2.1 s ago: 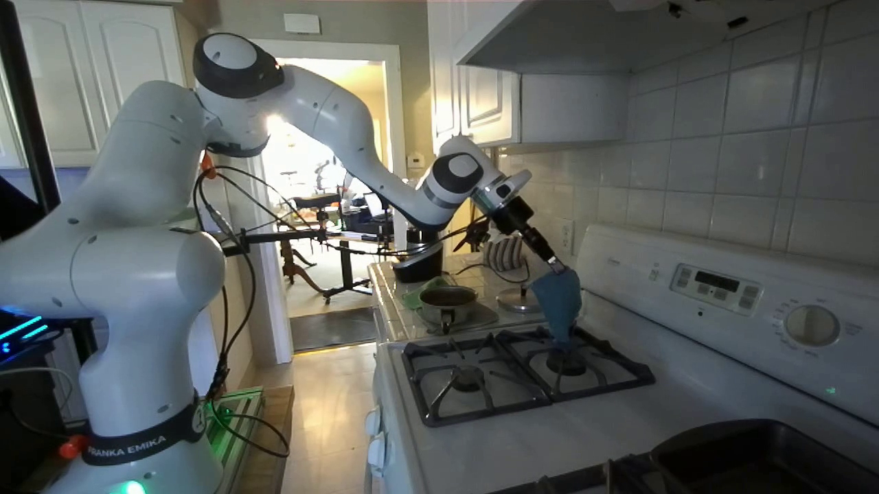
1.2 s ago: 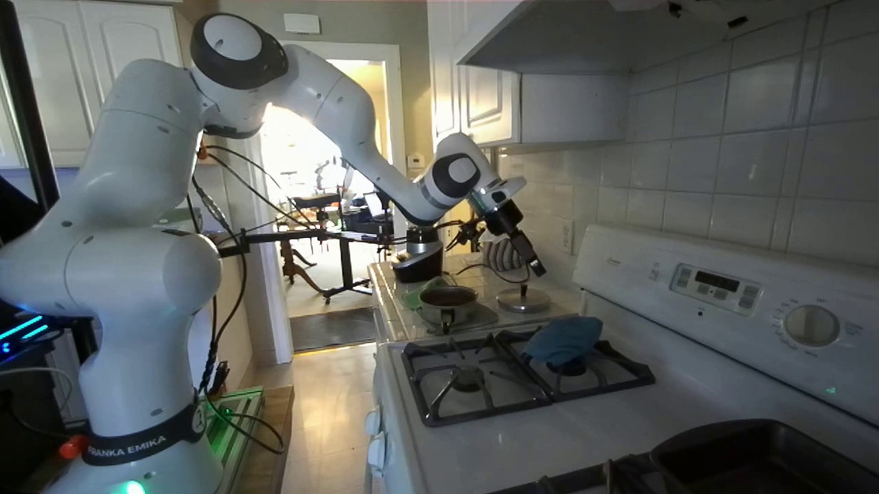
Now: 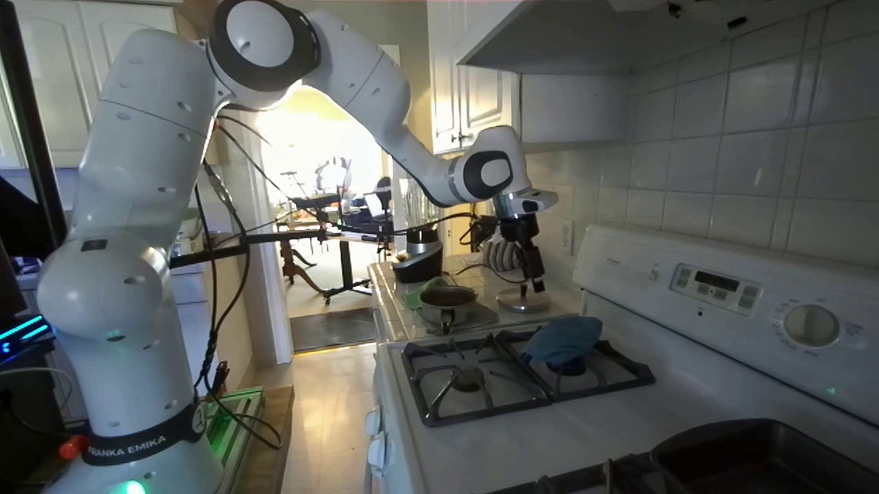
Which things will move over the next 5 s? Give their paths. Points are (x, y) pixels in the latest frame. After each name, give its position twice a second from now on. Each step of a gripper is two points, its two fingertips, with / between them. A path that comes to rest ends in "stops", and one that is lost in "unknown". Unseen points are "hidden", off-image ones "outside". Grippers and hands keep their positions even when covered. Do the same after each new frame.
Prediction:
blue cloth: (564, 340) (564, 340) (564, 340) (563, 341) (568, 336) (562, 319) (550, 309) (542, 323) (536, 344) (539, 344) (544, 341)
gripper: (541, 290)/(531, 278) (550, 301)/(535, 289) (560, 319)/(542, 307) (561, 334)/(544, 322) (564, 335)/(557, 329) (561, 309)/(560, 307) (549, 290)/(548, 289) (540, 319)/(538, 319) (539, 338)/(538, 337) (533, 311)/(533, 310) (555, 332)/(554, 331)

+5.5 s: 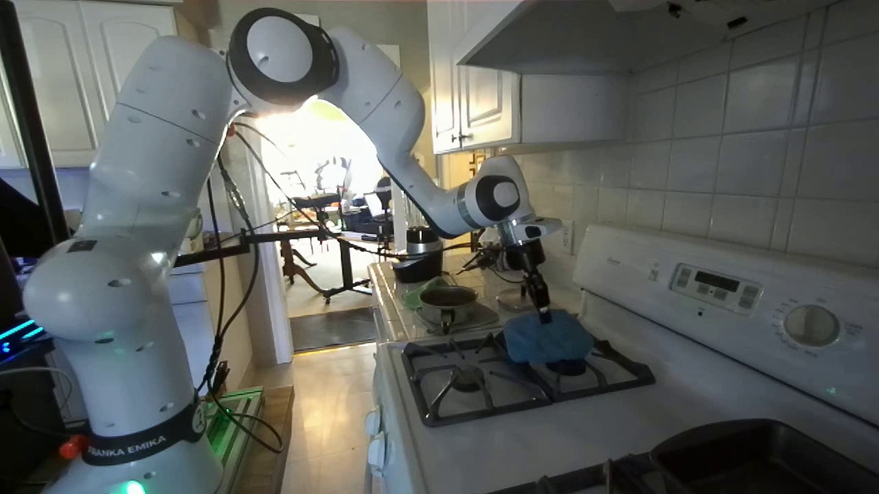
blue cloth: (548, 338) (543, 330) (545, 335) (537, 322) (537, 320) (538, 320) (540, 320) (530, 325) (537, 336) (546, 345) (549, 341)
gripper: (548, 321)/(547, 320) (546, 316)/(546, 315) (548, 324)/(548, 324) (534, 302)/(533, 301) (562, 326)/(561, 325) (572, 327)/(571, 326) (546, 313)/(544, 312) (527, 322)/(525, 320) (544, 331)/(543, 330) (549, 345)/(548, 345) (579, 336)/(579, 335)

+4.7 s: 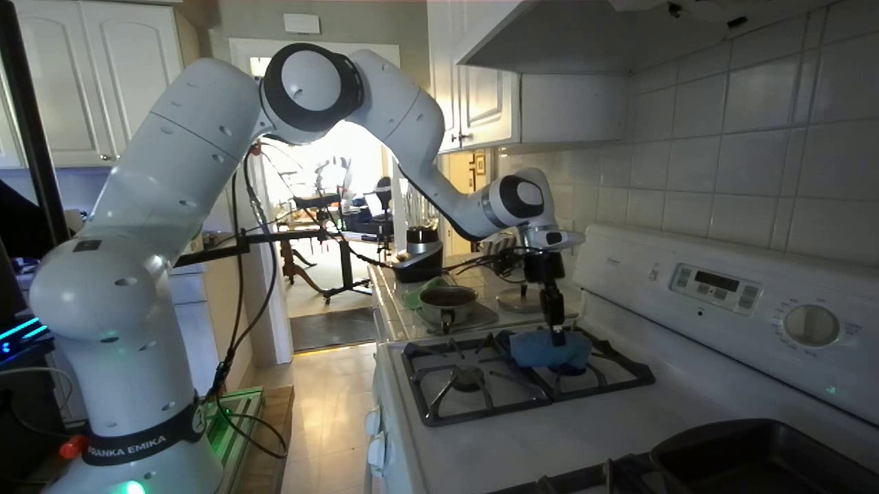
blue cloth: (551, 349) (547, 334) (544, 320) (546, 326) (548, 332) (550, 336) (551, 339) stops
gripper: (561, 344)/(560, 344) (579, 326)/(578, 325) (545, 307)/(544, 306) (557, 314)/(556, 313) (561, 313)/(557, 308) (552, 306)/(540, 293) (534, 299)/(525, 286) (502, 296)/(497, 287) (476, 282)/(473, 274) (457, 276)/(457, 271) (448, 274)/(451, 268)

